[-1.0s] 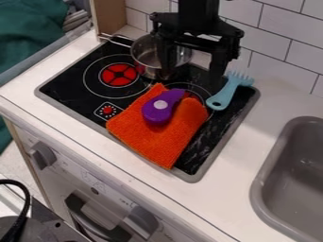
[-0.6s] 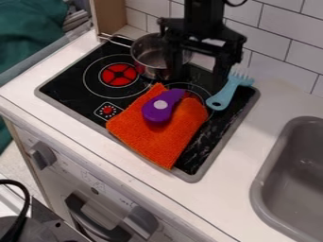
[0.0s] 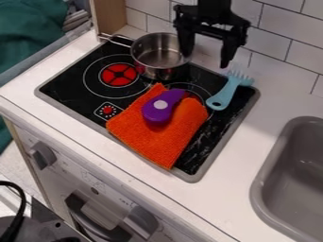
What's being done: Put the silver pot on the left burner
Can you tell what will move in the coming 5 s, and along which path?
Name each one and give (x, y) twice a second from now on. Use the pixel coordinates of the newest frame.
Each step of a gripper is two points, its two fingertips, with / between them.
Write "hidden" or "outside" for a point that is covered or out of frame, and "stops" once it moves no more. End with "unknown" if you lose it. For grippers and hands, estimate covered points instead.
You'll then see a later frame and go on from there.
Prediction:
silver pot: (159, 56) (160, 56) (161, 57) (162, 58) (153, 58) (129, 58) (105, 57) (96, 65) (88, 73) (88, 76) (95, 74)
black robot gripper: (186, 57)/(223, 68) (173, 62)/(206, 73) (180, 65)/(202, 73) (186, 68)/(197, 72) (180, 67)/(184, 69) (153, 59)/(157, 61) (126, 52)/(130, 53) (119, 65)/(124, 67) (113, 79)/(118, 81) (109, 77)/(122, 81) (107, 63)/(133, 71)

